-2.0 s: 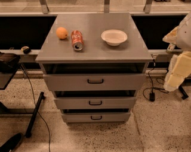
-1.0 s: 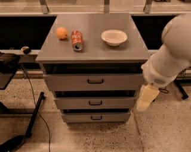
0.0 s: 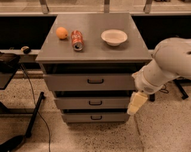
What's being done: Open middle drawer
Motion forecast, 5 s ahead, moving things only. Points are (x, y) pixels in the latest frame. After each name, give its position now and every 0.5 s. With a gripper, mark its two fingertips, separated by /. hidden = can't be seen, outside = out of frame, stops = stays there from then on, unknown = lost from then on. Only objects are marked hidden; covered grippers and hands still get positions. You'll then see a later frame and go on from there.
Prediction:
robot gripper: (132, 75)/(130, 113) (119, 84)/(116, 118) (115, 85)/(112, 119) (111, 86)/(107, 117) (108, 90)/(103, 119) (106, 91)/(101, 116) (107, 91)/(102, 117) (106, 91)/(106, 118) (107, 91)/(109, 119) (107, 93)/(110, 120) (107, 95)/(109, 116)

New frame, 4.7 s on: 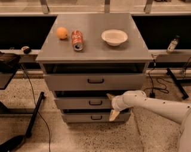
gray drawer with black handle: (95, 101) (95, 101) (95, 103) (95, 104) (95, 104) (95, 104) (95, 105) (95, 108) (96, 111) (96, 113) (96, 116)
robot gripper: (107, 94)/(110, 121) (108, 95)/(109, 113) (108, 98)/(109, 112) (108, 99)/(110, 116) (107, 97)/(112, 123) (106, 100)/(110, 124) (105, 104)/(109, 125) (105, 109)/(109, 128) (106, 115)/(110, 132) (108, 120)/(111, 136) (109, 125)/(112, 140)

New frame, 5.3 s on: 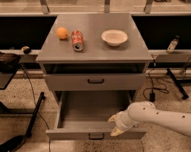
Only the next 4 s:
gray drawer with black handle: (96, 116) (96, 116) (96, 116) (96, 116) (96, 116) (96, 118) (96, 121) stops
robot gripper: (108, 121)/(111, 135) (108, 115)/(109, 124) (108, 116)/(109, 122) (108, 120)/(109, 124) (109, 124)/(110, 127) (108, 128)/(109, 131) (109, 133)/(110, 136) (108, 128)/(109, 131) (107, 122)/(108, 125)

